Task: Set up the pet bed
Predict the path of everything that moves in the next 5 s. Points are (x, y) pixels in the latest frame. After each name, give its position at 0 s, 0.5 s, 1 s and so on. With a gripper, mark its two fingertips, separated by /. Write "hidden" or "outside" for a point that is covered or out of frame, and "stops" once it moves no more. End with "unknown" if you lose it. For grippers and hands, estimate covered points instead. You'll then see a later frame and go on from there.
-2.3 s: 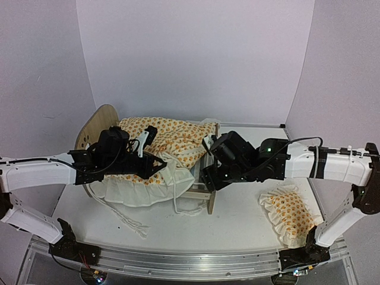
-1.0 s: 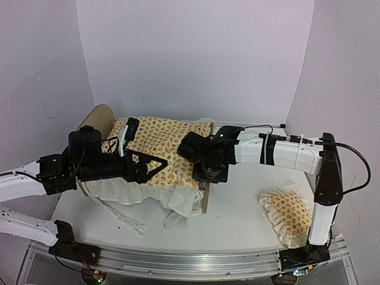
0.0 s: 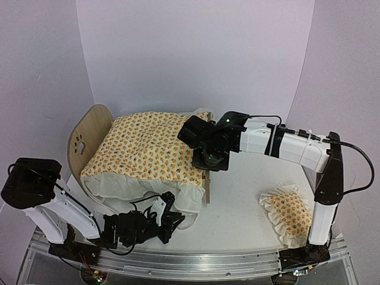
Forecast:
robot's left gripper: (181, 214)/(184, 217) (188, 206)/(191, 208) (191, 194)/(199, 198) (193, 190)/(204, 195) (198, 192)/(199, 192) (207, 211)/(208, 211) (198, 226)/(198, 227) (188, 218)/(188, 218) (183, 200)/(183, 201) (176, 188)/(176, 189) (168, 182)/(169, 182)
robot's right gripper: (205, 163)/(209, 164) (203, 158)/(208, 159) (202, 158)/(207, 158) (202, 157)/(207, 158) (202, 156)/(207, 157) (207, 156)/(212, 157) (212, 163)/(216, 163) (205, 168)/(218, 164) (213, 203)/(229, 197) (183, 239)/(195, 224) (178, 226)/(184, 220)

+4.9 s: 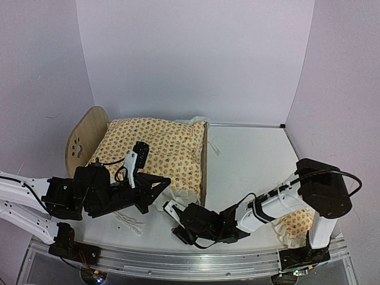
robot's left gripper: (169, 180)/(169, 181) (168, 184)/(169, 185) (179, 213)/(180, 214) (195, 241)/(195, 241) (199, 230)/(200, 230) (192, 212)/(192, 212) (186, 205)/(187, 205) (178, 201)/(179, 202) (181, 214)/(181, 215) (190, 253)/(191, 253) (189, 251)/(194, 262)
robot's right gripper: (173, 230)/(183, 218) (195, 224)/(195, 224) (203, 184)/(203, 184) (162, 173)/(162, 173) (162, 209)/(168, 205) (196, 216)/(209, 211) (178, 228)/(190, 218) (172, 217)/(177, 214) (194, 220)/(194, 219) (217, 232)/(217, 232) (223, 230)/(223, 230)

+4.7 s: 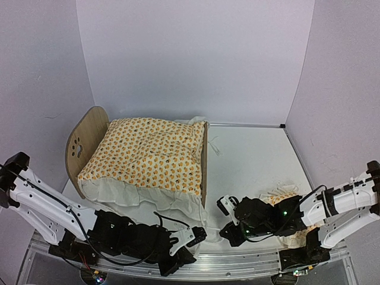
robot's left gripper: (194, 260)/(194, 260) (174, 212)/(186, 223) (184, 213)/(192, 215) (190, 206)/(201, 209) (193, 204)/(203, 206) (176, 202)/(177, 202) (155, 205)/(155, 205) (183, 206)/(192, 210) (193, 208)/(199, 208) (189, 205)/(197, 205) (187, 206)/(198, 205)
robot's right gripper: (221, 234)/(221, 233) (222, 227)/(222, 227) (219, 224)/(219, 224) (218, 224)/(218, 224) (217, 225)/(218, 224) (217, 222)/(218, 222) (214, 222)/(215, 221) (209, 210)/(210, 210) (209, 209)/(209, 209) (207, 210)/(207, 210) (206, 212)/(207, 212)

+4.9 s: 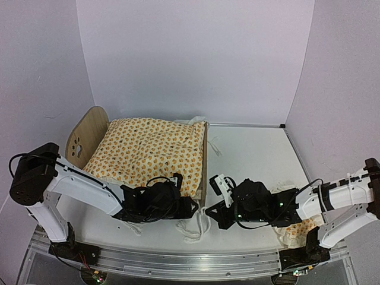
robot's left gripper: (186, 207)/(197, 206) (193, 201)/(196, 201) (193, 201)/(195, 202) (194, 204)/(196, 205) (172, 203)/(183, 207) (171, 212)/(182, 216) (177, 212)/(187, 216) (173, 215)/(174, 216) (171, 191)/(171, 191) (170, 187)/(171, 187) (156, 187)/(168, 191)
robot's right gripper: (206, 212)/(207, 212) (206, 210)/(206, 210) (194, 204)/(194, 204) (189, 203)/(189, 203) (183, 205)/(183, 205) (183, 211)/(183, 211) (183, 212)/(183, 212) (184, 211)/(184, 211) (182, 209)/(182, 208) (178, 196)/(179, 196) (178, 195)/(178, 195)

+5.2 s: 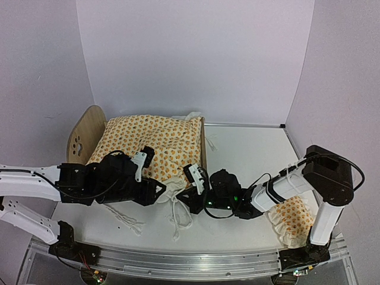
robot's left gripper: (154, 185)/(165, 189) (171, 197)/(171, 198) (176, 190)/(177, 190) (178, 192)/(181, 192) (176, 196)/(178, 196) (170, 188)/(173, 188) (169, 186)/(173, 187) (174, 186)/(178, 186) (176, 186)/(176, 186) (178, 187)/(179, 187) (182, 186)/(182, 187)
robot's right gripper: (178, 195)/(178, 195) (178, 196)/(178, 196) (178, 196)/(178, 196) (178, 197)/(179, 197) (179, 189)/(180, 189) (177, 188)/(177, 187) (174, 190)/(174, 189) (174, 190)/(174, 190) (175, 192)/(175, 191) (186, 206)/(194, 202) (177, 210)/(186, 205)

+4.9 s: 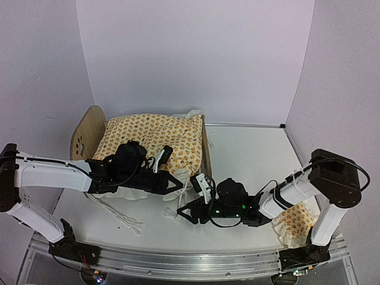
robot's left gripper: (182, 186)/(182, 186) (190, 184)/(190, 185) (194, 173)/(195, 174) (195, 171)/(196, 172) (196, 177)/(196, 178) (194, 176)/(195, 176) (188, 172)/(195, 178) (186, 200)/(195, 211) (194, 215)/(206, 228) (188, 207)/(200, 216) (193, 207)/(193, 207)
robot's right gripper: (178, 211)/(187, 206) (183, 206)/(183, 206) (185, 209)/(185, 209) (194, 220)/(201, 216) (200, 182)/(201, 178) (192, 181)/(193, 179) (195, 181)/(195, 181) (201, 188)/(201, 188) (197, 186)/(197, 186) (196, 189)/(196, 189) (197, 186)/(197, 186)

